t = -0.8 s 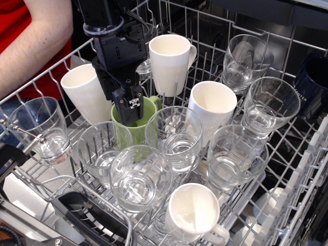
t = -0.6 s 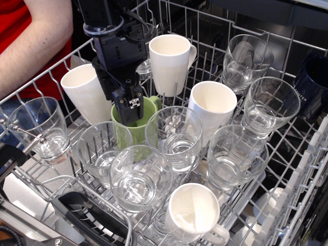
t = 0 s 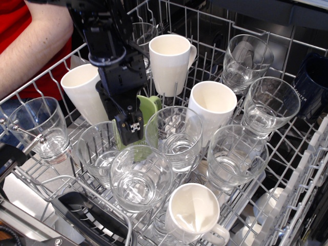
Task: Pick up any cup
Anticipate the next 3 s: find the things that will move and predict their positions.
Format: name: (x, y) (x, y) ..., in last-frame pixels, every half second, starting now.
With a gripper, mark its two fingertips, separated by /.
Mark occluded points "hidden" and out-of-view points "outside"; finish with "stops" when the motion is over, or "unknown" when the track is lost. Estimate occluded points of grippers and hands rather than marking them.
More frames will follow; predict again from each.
clear drinking glass: (141, 178) (141, 178) (141, 178) (141, 178) (141, 179) (142, 177) (145, 170)
clear drinking glass: (105, 153) (105, 153) (105, 153) (105, 153) (103, 153) (104, 154) (113, 157)
black robot gripper: (129, 143)/(136, 141) (132, 158)/(140, 155) (136, 162)/(145, 159) (141, 165)/(150, 162) (135, 166)/(147, 165) (129, 163)/(143, 164) (131, 155)/(145, 153)

